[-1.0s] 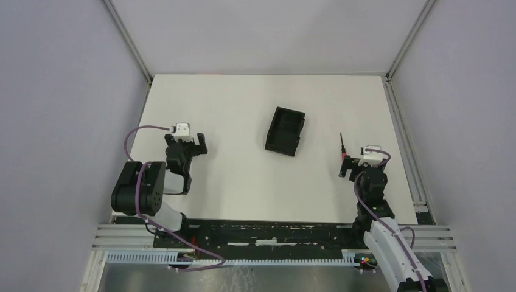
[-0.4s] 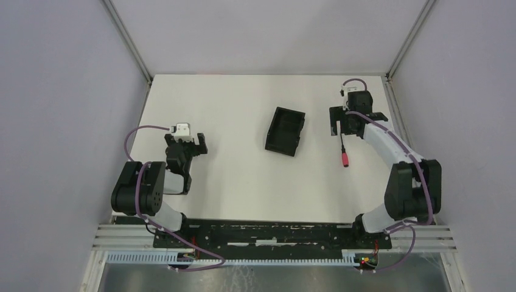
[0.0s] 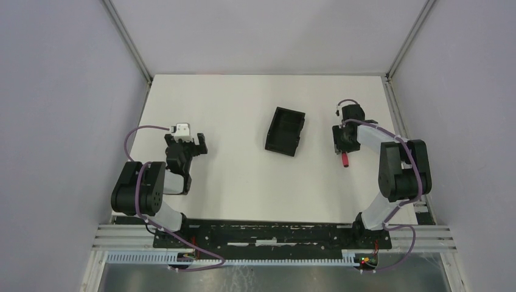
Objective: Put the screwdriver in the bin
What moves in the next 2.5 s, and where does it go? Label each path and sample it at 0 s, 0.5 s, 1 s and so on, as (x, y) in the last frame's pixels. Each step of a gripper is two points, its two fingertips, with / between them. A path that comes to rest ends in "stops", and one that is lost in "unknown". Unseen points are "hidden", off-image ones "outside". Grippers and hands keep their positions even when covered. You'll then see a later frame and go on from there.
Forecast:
red-handled screwdriver: (343, 150) (340, 128) (304, 112) (284, 125) (284, 135) (284, 135)
right gripper: (339, 152)/(348, 152) (337, 130)/(343, 129) (303, 115)/(308, 114) (282, 127)/(288, 126) (278, 129)/(294, 129) (295, 124)/(318, 124)

